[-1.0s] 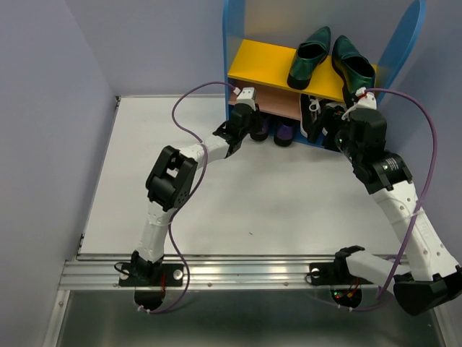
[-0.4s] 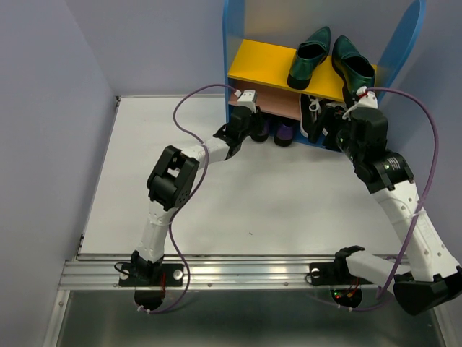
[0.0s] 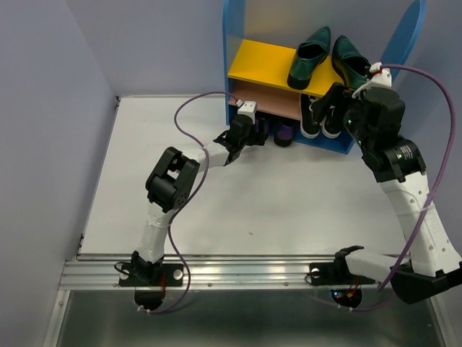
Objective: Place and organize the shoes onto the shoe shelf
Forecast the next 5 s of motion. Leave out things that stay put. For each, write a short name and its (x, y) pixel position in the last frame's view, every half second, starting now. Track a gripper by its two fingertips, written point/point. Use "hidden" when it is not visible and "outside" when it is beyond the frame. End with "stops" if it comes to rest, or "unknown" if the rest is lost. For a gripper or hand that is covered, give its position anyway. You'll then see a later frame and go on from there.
robot's left gripper: (245, 132)/(264, 135) (239, 127)/(260, 131) (258, 62)/(282, 65) (261, 78)/(283, 79) (272, 76)/(293, 77) (288, 81)/(308, 85) (294, 90)/(313, 96) (251, 98)/(273, 101) (215, 116)/(238, 117) (215, 121)/(238, 122) (215, 121)/(238, 122)
robot's right gripper: (314, 102)/(339, 108) (319, 91)/(346, 97) (330, 90)/(358, 98) (326, 93)/(353, 101) (324, 96)/(351, 103) (325, 95)/(352, 103) (326, 97)/(353, 105) (344, 78)/(374, 88) (352, 84)/(379, 95) (342, 86)/(367, 96) (333, 86)/(357, 95)

